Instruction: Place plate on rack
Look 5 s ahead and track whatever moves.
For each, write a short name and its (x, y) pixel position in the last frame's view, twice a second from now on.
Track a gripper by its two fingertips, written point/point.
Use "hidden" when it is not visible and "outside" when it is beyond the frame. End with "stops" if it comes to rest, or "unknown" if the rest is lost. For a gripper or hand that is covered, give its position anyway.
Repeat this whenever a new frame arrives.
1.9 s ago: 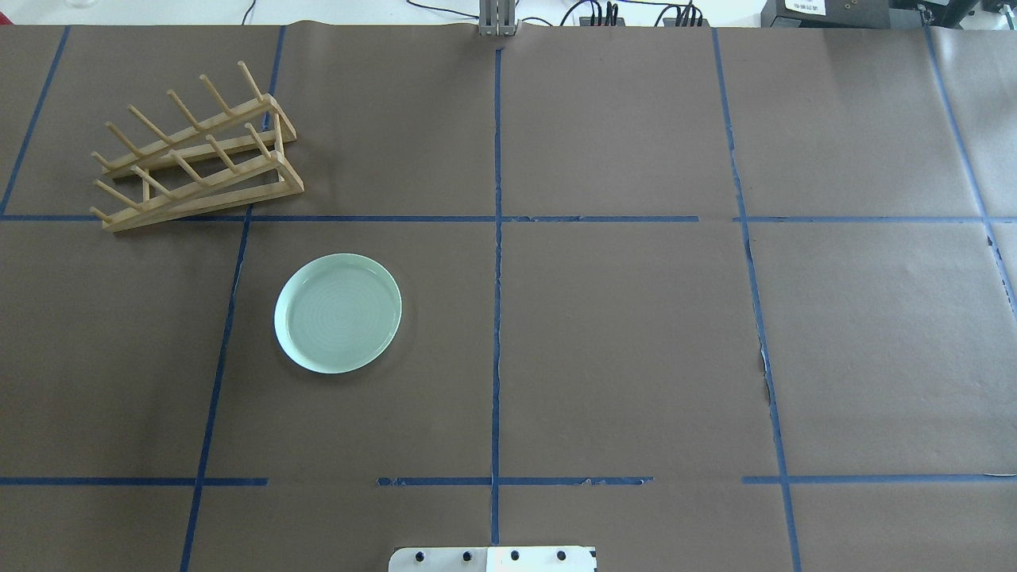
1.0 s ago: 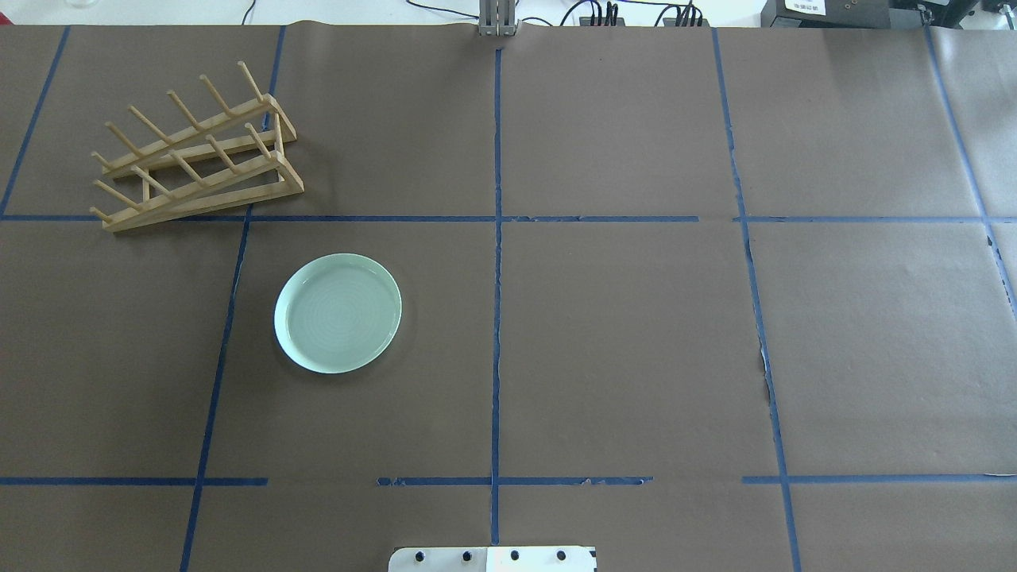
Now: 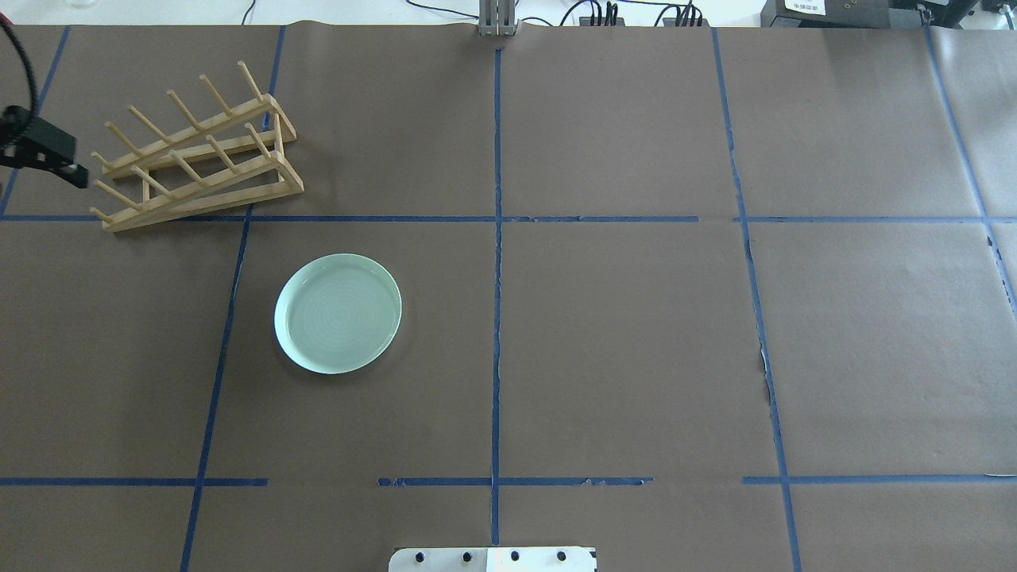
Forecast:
pale green plate: (338, 313) (338, 313) (338, 313) (338, 313) (338, 313) (338, 313) (337, 312) (332, 310) (318, 303) (287, 288) (256, 274)
robot's left gripper: outside/(79, 182) (205, 250)/(279, 233) (294, 302)/(362, 290) (330, 308)/(392, 298) (342, 303)/(399, 293) (353, 298)/(405, 288) (367, 297)/(401, 291) (377, 295)/(395, 292) (387, 294)/(388, 293) (371, 286)/(373, 286) (334, 265)/(336, 265)

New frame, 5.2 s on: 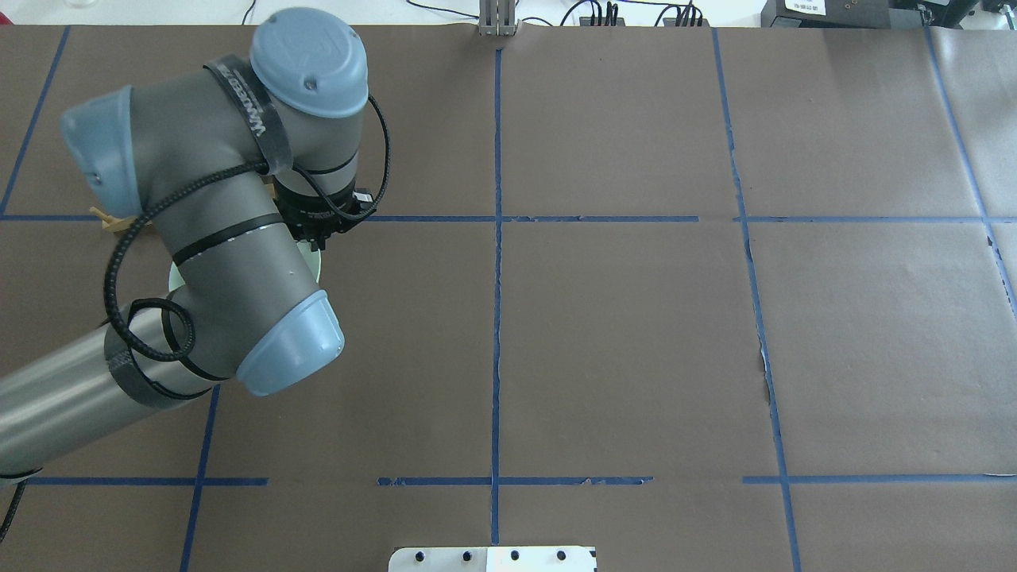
pale green plate: (245, 268) (147, 149) (69, 51) (47, 37) (44, 71) (46, 113) (62, 94) (71, 78) (79, 62) (85, 45) (100, 36)
robot's left gripper: (313, 242)/(315, 241) (223, 118)/(225, 117) outside outside (43, 18)/(45, 16) (24, 53)/(24, 51) (36, 35)/(37, 34) (47, 24)/(47, 22) outside outside outside

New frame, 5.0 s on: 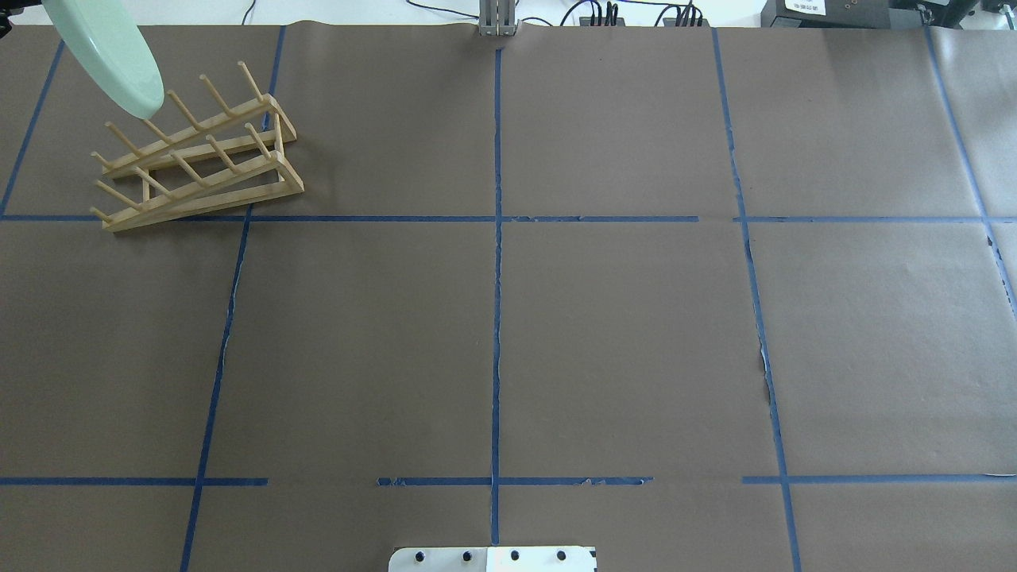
pale green plate: (102, 35) (125, 28) (150, 28) (171, 35) (188, 47) (198, 62) (205, 75) (211, 86) (215, 94) (220, 98) (232, 100)
robot's left gripper: outside outside outside outside (154, 11)/(154, 10) (170, 29)/(169, 28) (181, 46)/(181, 45) (189, 57)/(189, 56) (193, 63)/(193, 62) (193, 67)/(193, 60) (183, 81)/(181, 46)

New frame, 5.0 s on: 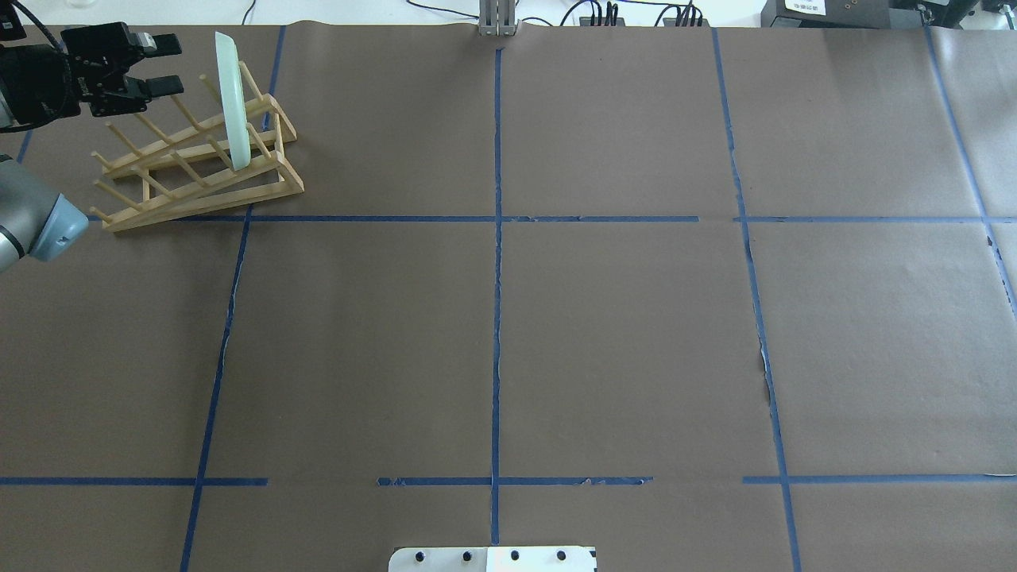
robot's left gripper: (182, 81)/(181, 45) (168, 65)/(169, 27) (86, 40)/(104, 7) outside/(22, 43) outside outside outside outside outside outside outside

